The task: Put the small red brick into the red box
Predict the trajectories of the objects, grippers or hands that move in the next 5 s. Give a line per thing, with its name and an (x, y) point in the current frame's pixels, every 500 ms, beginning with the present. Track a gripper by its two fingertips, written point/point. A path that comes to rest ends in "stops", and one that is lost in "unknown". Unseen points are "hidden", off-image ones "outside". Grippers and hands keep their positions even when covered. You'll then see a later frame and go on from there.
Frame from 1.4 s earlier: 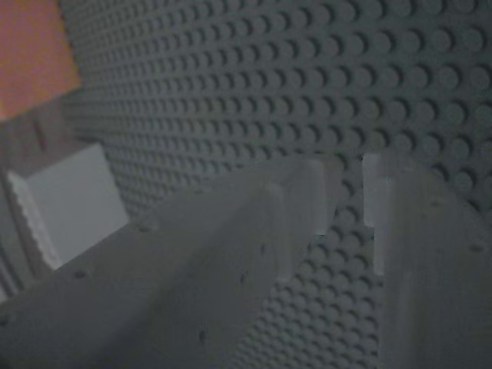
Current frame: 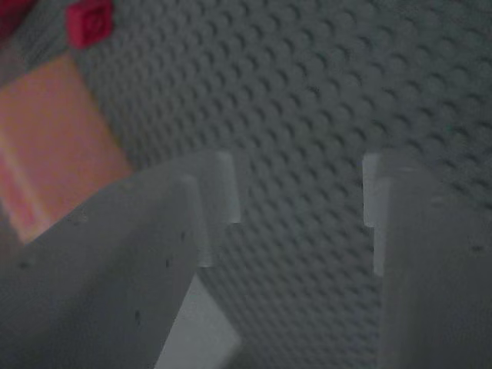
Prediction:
small red brick: (90, 22) (256, 73) (323, 107) (323, 129) (324, 151) (324, 160) (324, 160) hidden hidden hidden hidden
white robot gripper: (248, 178)/(369, 184) (237, 177)/(369, 184) (244, 178)/(369, 184) (263, 180)/(369, 184) (281, 182)/(369, 184) (289, 183)/(369, 184) (289, 183)/(369, 184) (256, 179)/(369, 184) (215, 174)/(369, 184) (305, 180)/(369, 184) (341, 183)/(369, 184)

